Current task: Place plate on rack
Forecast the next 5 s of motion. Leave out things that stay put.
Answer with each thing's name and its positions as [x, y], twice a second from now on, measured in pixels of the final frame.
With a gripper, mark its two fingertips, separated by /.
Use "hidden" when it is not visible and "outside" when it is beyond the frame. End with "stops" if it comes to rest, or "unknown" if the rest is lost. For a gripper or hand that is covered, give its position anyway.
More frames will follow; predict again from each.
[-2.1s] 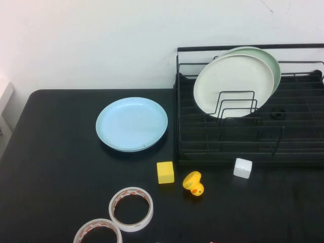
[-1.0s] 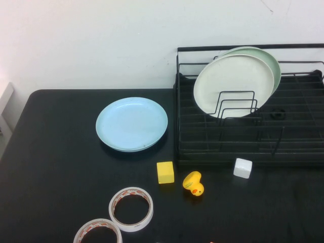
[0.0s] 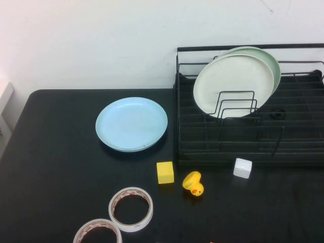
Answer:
light blue plate: [132, 124] [132, 124] [132, 124] [132, 124] [132, 124] [134, 123] [138, 126] [133, 120] [162, 128] [192, 136] [223, 148]
robot's left gripper: outside outside [16, 131]/[17, 131] [58, 142]/[81, 139] [87, 134]/[104, 131] [105, 144]/[120, 138] [105, 136]/[106, 136] [99, 125]/[100, 125] [93, 84]/[93, 84] [124, 87]/[124, 87] [166, 129]/[167, 130]

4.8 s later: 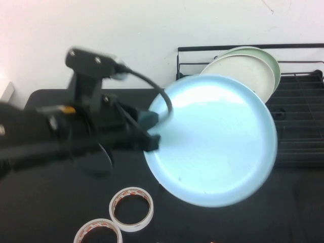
light blue plate: [210, 140] [241, 160] [254, 169] [257, 155] [259, 117] [257, 61] [249, 61] [241, 66] [242, 61] [243, 62] [242, 79]
robot's left gripper: [152, 119]/[152, 119] [188, 137]/[189, 137] [191, 137]/[192, 137] [183, 131]/[199, 140] [148, 89]/[180, 106] [151, 140]/[151, 140] [29, 189]/[29, 189] [1, 200]/[1, 200] [0, 206]/[1, 206] [0, 206]/[1, 206] outside
robot's right gripper: outside [303, 122]/[314, 106] [279, 145]/[284, 133] [278, 139]/[280, 134] [298, 63]/[302, 56] [271, 30]/[273, 22] [256, 35]/[257, 29] [247, 46]/[248, 40] [251, 34]/[252, 28] [249, 46]/[250, 40] [250, 48]/[250, 42]

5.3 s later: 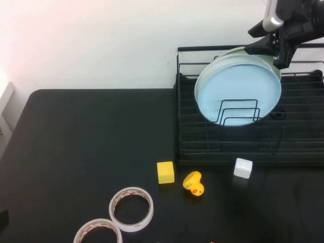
robot's right gripper: [249, 50]/[253, 35] [271, 2]/[272, 0] outside outside outside outside outside outside outside stops

